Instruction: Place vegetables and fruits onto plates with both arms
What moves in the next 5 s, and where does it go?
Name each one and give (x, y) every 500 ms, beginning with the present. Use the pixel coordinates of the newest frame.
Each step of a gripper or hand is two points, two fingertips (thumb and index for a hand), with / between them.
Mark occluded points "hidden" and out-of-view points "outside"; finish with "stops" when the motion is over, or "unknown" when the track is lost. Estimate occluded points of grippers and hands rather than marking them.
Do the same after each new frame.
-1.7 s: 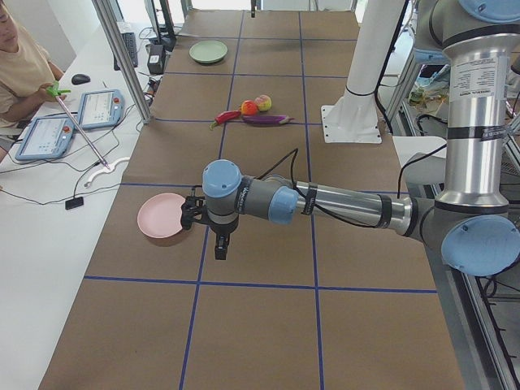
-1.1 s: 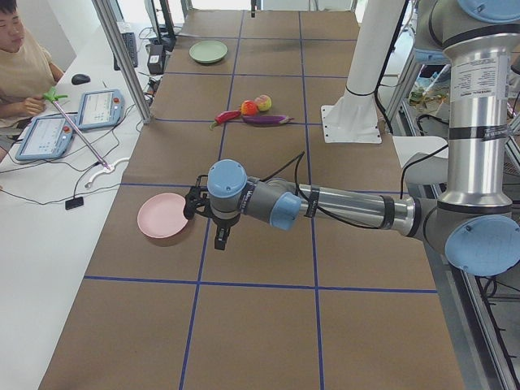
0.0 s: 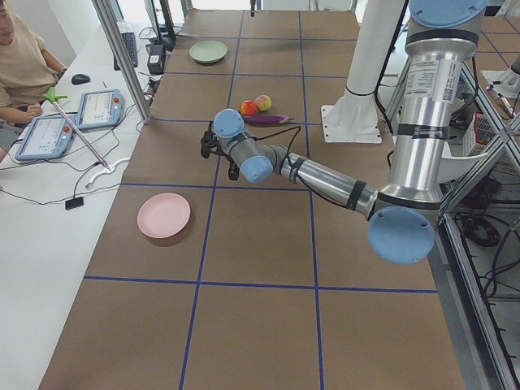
purple eggplant: (266, 119) (266, 119) (266, 119) (265, 120) (261, 120) (251, 126) (215, 156) (179, 185) (164, 203) (161, 215) (159, 222)
human hand on the left: (38, 106)/(39, 114) (41, 102)/(43, 108) (45, 98)/(47, 103) (46, 95)/(50, 100) stops
robot's left gripper: (236, 177)/(240, 155) (249, 147)/(253, 129) (261, 125)/(266, 111) (265, 123)/(268, 110) (264, 123)/(265, 115) (255, 130)/(256, 124) (233, 167)/(232, 161) (180, 192)/(178, 186) (158, 215)/(156, 208) (155, 213)/(151, 200) (167, 184)/(159, 167)
robot's right gripper: (253, 17)/(253, 12) (253, 17)/(253, 12) (253, 18)/(253, 13) (253, 19)/(253, 14) (253, 19)/(253, 14) (252, 19)/(252, 15) (252, 21)/(251, 16) (252, 22)/(251, 19) (254, 26)/(252, 23) (253, 33)/(252, 30) (250, 44)/(252, 40)

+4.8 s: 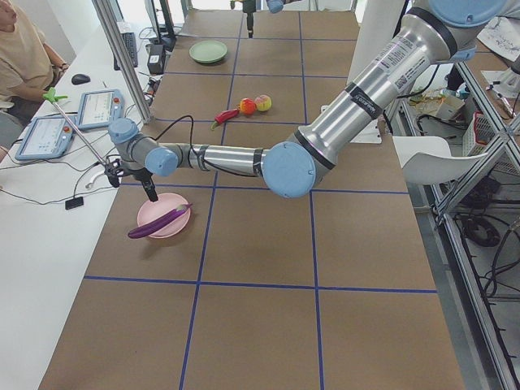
yellow-pink peach: (263, 103) (263, 103) (263, 103) (263, 103) (263, 103) (263, 103) (263, 103) (263, 103) hidden hidden (230, 63)
robot's left gripper: (157, 199)/(150, 180) (184, 160)/(174, 145) (208, 133)/(196, 121) (215, 126)/(202, 115) (216, 126)/(203, 114) (216, 127)/(203, 116) (216, 127)/(204, 116) (217, 126)/(204, 115) (222, 123)/(210, 113) (226, 120)/(214, 110) (227, 121)/(215, 110)
robot's right gripper: (251, 39)/(252, 35) (249, 51)/(252, 47) (253, 72)/(257, 67) (260, 88)/(264, 82) (262, 96)/(266, 89) (262, 100)/(265, 93) (261, 103)/(264, 97) (262, 104)/(265, 98) (262, 105)/(265, 100) (249, 90)/(253, 86) (218, 62)/(223, 57)

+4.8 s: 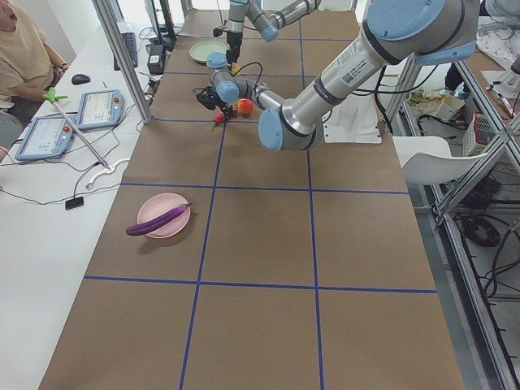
red chili pepper: (223, 118) (218, 113) (213, 108) (207, 105) (178, 144) (153, 180) (149, 207) (156, 208) stops
yellow-pink peach: (233, 67) (225, 58) (218, 48) (210, 39) (205, 42) (202, 46) (204, 50) (213, 50) (214, 50) (210, 50) (209, 50)
human hand on the right: outside outside outside outside outside (502, 26)/(506, 32) outside outside outside (478, 40)/(483, 47) (482, 53)/(486, 59)
robot's left gripper: (226, 120)/(214, 110) (229, 122)/(217, 111) (226, 120)/(220, 114) (207, 106)/(202, 101) (176, 136)/(170, 131) (153, 186)/(149, 180) (150, 208)/(145, 200) (155, 197)/(144, 182) (161, 183)/(149, 169) (165, 179)/(153, 165) (166, 179)/(154, 165)
robot's right gripper: (230, 72)/(234, 68) (209, 50)/(214, 45) (207, 41)/(212, 35) (208, 44)/(214, 36) (209, 52)/(215, 45) (219, 68)/(225, 63) (226, 74)/(232, 70) (236, 84)/(243, 80) (238, 96)/(246, 92) (237, 103)/(245, 97) (239, 104)/(247, 98)

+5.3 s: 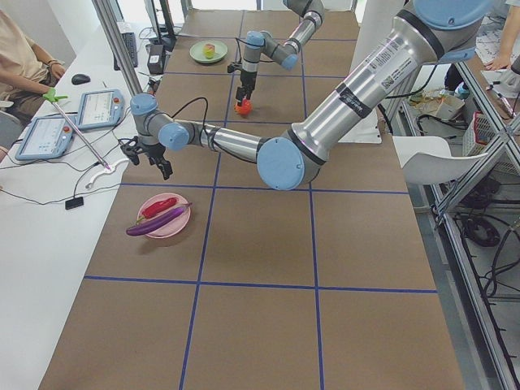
red pomegranate: (242, 106) (243, 106) (233, 94) (213, 70) (207, 57) (206, 50) (206, 43) stops
human hand on the right: (486, 64)/(488, 70) outside outside outside outside outside (493, 37)/(494, 41) (495, 39)/(496, 45) (497, 43)/(498, 50) (500, 47)/(501, 54) outside
robot's left gripper: (166, 178)/(154, 165) (167, 178)/(154, 165) (167, 173)/(155, 159) (179, 171)/(167, 155) (185, 174)/(174, 158) (185, 177)/(174, 161) (187, 180)/(176, 163) (187, 179)/(176, 163) (187, 178)/(177, 162) (195, 199)/(193, 179) (195, 229)/(200, 206)
robot's right gripper: (240, 106)/(248, 100) (242, 109)/(249, 103) (235, 101)/(242, 96) (211, 74)/(217, 68) (197, 48)/(203, 42) (197, 35)/(203, 29) (203, 43)/(208, 36) (204, 46)/(210, 39) (202, 46)/(208, 37) (213, 31)/(218, 25) (233, 20)/(236, 15)

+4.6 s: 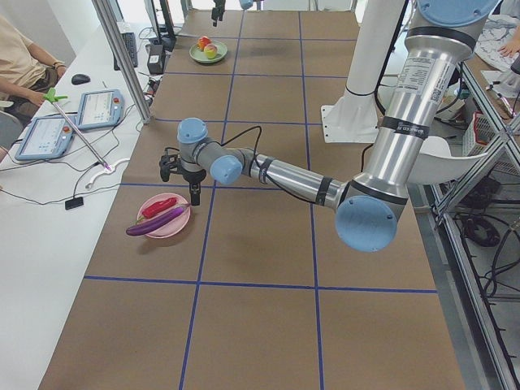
human hand on the left: (45, 96)/(46, 102) (45, 96)/(46, 102) (45, 96)/(46, 102) (45, 96)/(46, 102) (45, 96)/(46, 102) (45, 96)/(46, 102) (45, 96)/(46, 102) (46, 96)/(47, 102) (46, 96)/(48, 102) (47, 97)/(49, 102) (40, 86)/(46, 96)
robot's left gripper: (195, 205)/(195, 184) (195, 235)/(201, 211) (197, 259)/(205, 232) (211, 273)/(218, 245) (221, 254)/(225, 224) (226, 251)/(230, 222) (229, 281)/(232, 251) (230, 290)/(233, 260) (230, 290)/(233, 260) (226, 286)/(230, 256) (226, 282)/(229, 252)
robot's right gripper: (216, 28)/(222, 22) (236, 19)/(238, 14) (242, 13)/(243, 7) (243, 8)/(243, 2) (242, 7)/(243, 1) (243, 8)/(244, 1) (245, 8)/(246, 2) (246, 9)/(247, 2) (247, 10)/(248, 3) stops

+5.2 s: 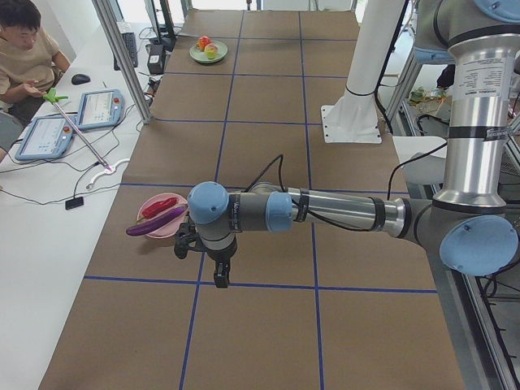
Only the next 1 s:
human hand on the left: (37, 81)/(45, 93) (45, 85)/(52, 96) (53, 89)/(60, 99)

